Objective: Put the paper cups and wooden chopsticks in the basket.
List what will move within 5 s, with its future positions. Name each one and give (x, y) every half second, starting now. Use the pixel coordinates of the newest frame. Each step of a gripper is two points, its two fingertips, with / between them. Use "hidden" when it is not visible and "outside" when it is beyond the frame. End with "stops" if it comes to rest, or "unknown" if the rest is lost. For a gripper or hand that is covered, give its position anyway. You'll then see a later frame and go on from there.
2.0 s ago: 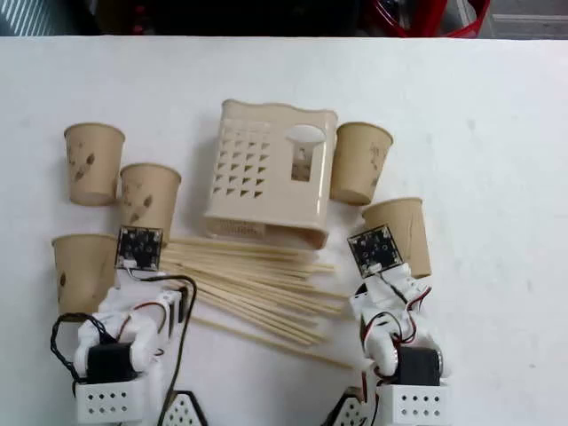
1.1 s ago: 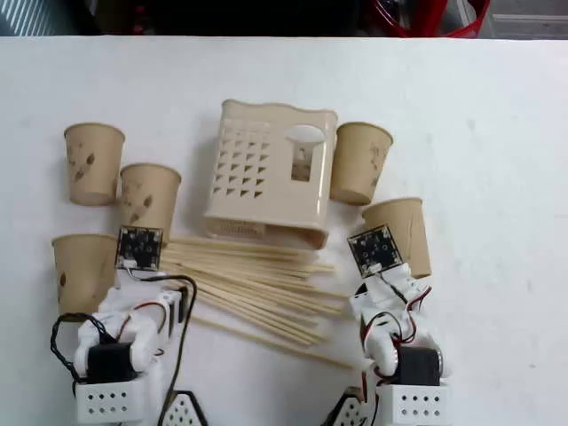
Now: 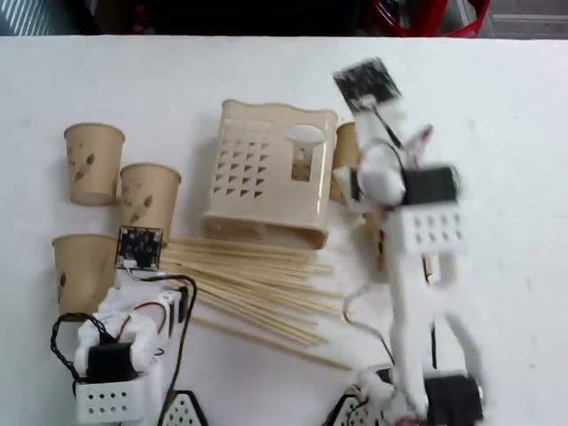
beige plastic basket: (271, 173) (271, 173) (271, 173) (271, 173) (271, 173) (271, 173) (273, 171) (276, 171) (279, 167) (282, 157) (282, 152)
brown paper cup: (399, 238) (399, 238) (399, 238) (399, 238) (399, 238) (399, 238) (399, 238) (399, 238) (407, 238) (421, 237) (427, 237)
brown paper cup: (359, 163) (359, 163) (359, 163) (359, 163) (359, 163) (360, 163) (362, 164) (381, 168) (394, 170) stops
brown paper cup: (147, 204) (147, 204) (147, 204) (147, 204) (147, 204) (147, 204) (147, 204) (147, 204) (152, 204) (159, 203) (160, 204)
brown paper cup: (84, 276) (84, 276) (84, 276) (84, 276) (84, 276) (84, 276) (84, 276) (84, 276) (89, 276) (98, 275) (101, 275)
left gripper: (149, 277)/(158, 279) (149, 277)/(158, 279) (149, 277)/(158, 279) (149, 277)/(158, 279) (149, 277)/(158, 279) (149, 277)/(158, 279) (149, 277)/(158, 279) (149, 277)/(158, 279) (149, 277)/(158, 279) (149, 277)/(158, 279) (130, 245)/(156, 249)
right gripper: (348, 163)/(360, 158) (291, 138)/(315, 131) (296, 149)/(325, 140) (298, 154)/(329, 144) (300, 158)/(332, 148) (304, 161)/(336, 151) (312, 158)/(341, 149) (316, 155)/(338, 148) (322, 141)/(339, 136) (332, 120)/(346, 116) (336, 106)/(350, 104)

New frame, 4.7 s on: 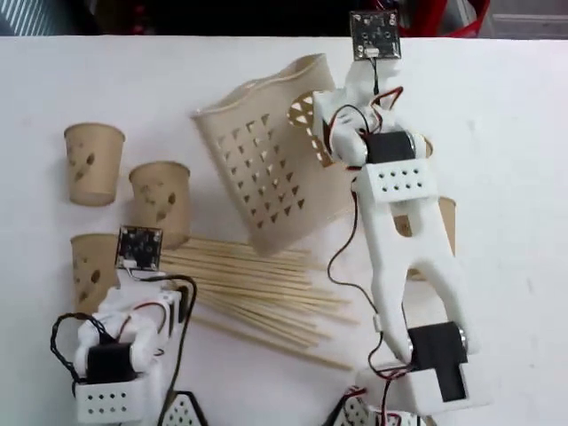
beige plastic basket: (283, 154) (281, 151) (280, 150) (281, 140) (283, 147) (277, 163) (272, 168) (273, 172) (276, 180) (281, 185) (291, 182)
left gripper: (149, 277)/(158, 279) (118, 224)/(155, 230) (172, 197)/(226, 219) (213, 172)/(265, 195) (208, 161)/(253, 179) (193, 168)/(243, 184) (162, 145)/(226, 155) (141, 114)/(212, 118) (179, 127)/(227, 131) (213, 137)/(239, 141) (226, 134)/(242, 138)
right gripper: (335, 111)/(349, 108) (337, 103)/(351, 101) (337, 99)/(351, 98) (338, 103)/(352, 101) (337, 131)/(355, 130) (327, 154)/(351, 151) (321, 159)/(347, 154) (321, 166)/(348, 158) (320, 185)/(350, 173) (320, 201)/(354, 184) (324, 200)/(367, 182)

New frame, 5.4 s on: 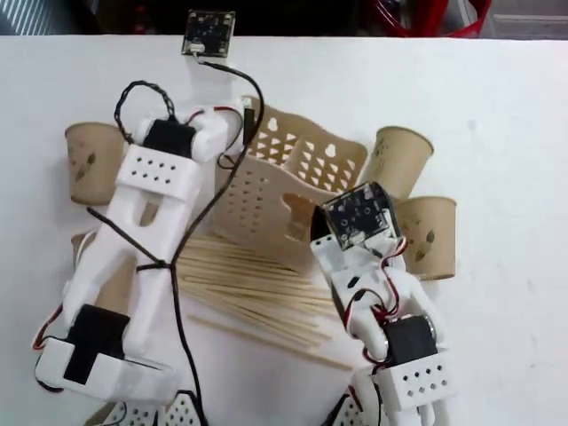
beige plastic basket: (289, 185) (277, 170) (257, 155) (249, 147) (246, 147) (243, 147) (243, 152) (238, 152) stops
left gripper: (230, 131)/(243, 135) (211, 120)/(225, 123) (190, 118)/(203, 119) (180, 118)/(192, 119) (177, 120)/(190, 121) (175, 122)/(189, 123) (155, 98)/(191, 97) (103, 84)/(152, 73) (74, 136)/(117, 126) (99, 206)/(133, 211) (89, 224)/(123, 227)
right gripper: (318, 206)/(374, 183) (311, 182)/(344, 165) (293, 165)/(321, 152) (294, 169)/(319, 158) (310, 188)/(334, 178) (327, 207)/(349, 198) (347, 212)/(365, 205) (360, 217)/(377, 210) (394, 213)/(409, 206) (437, 190)/(451, 181) (440, 201)/(452, 192)

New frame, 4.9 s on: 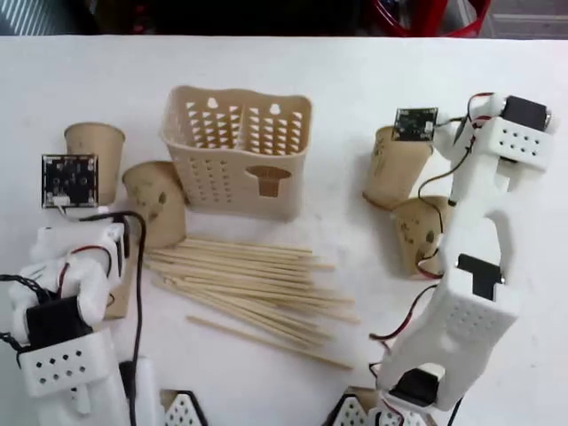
brown paper cup: (425, 237) (425, 237) (425, 237) (435, 250) (439, 254) (435, 253) stops
right gripper: (442, 201)/(454, 192) (431, 201)/(444, 192) (430, 211)/(444, 201) (466, 201)/(482, 196) (474, 214)/(488, 211) (461, 224)/(476, 220) (460, 227)/(475, 223) (465, 232)/(480, 229) (497, 230)/(512, 228) (476, 249)/(489, 246) (419, 267)/(433, 262)

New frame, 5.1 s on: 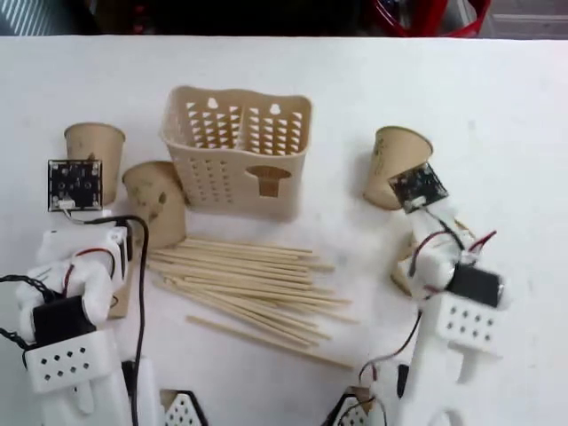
brown paper cup: (433, 256) (438, 256) (500, 238) (496, 240) (492, 241) (493, 240) (493, 240) (493, 240) (489, 242) (494, 247) (500, 250)
right gripper: (408, 266)/(422, 261) (383, 289)/(398, 284) (472, 272)/(487, 268) (475, 247)/(501, 254) (477, 222)/(515, 240) (483, 202)/(520, 238) (491, 188)/(517, 231) (491, 188)/(517, 229) (496, 196)/(524, 234) (513, 202)/(537, 237) (516, 204)/(539, 237)

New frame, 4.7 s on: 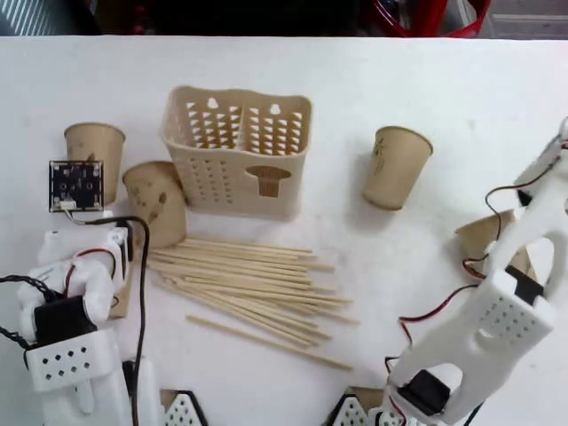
brown paper cup: (498, 250) (501, 250) (504, 250) (508, 249) (481, 202) (454, 155) (428, 108) (368, 97) (307, 85) (263, 78) (269, 85)
right gripper: (522, 204)/(543, 238) (512, 205)/(537, 237) (502, 205)/(530, 237) (492, 206)/(524, 236) (476, 159)/(503, 177) (460, 113)/(482, 118) (444, 67)/(461, 59) (381, 55)/(397, 45) (318, 44)/(333, 32) (271, 41)/(287, 26) (276, 58)/(296, 42)

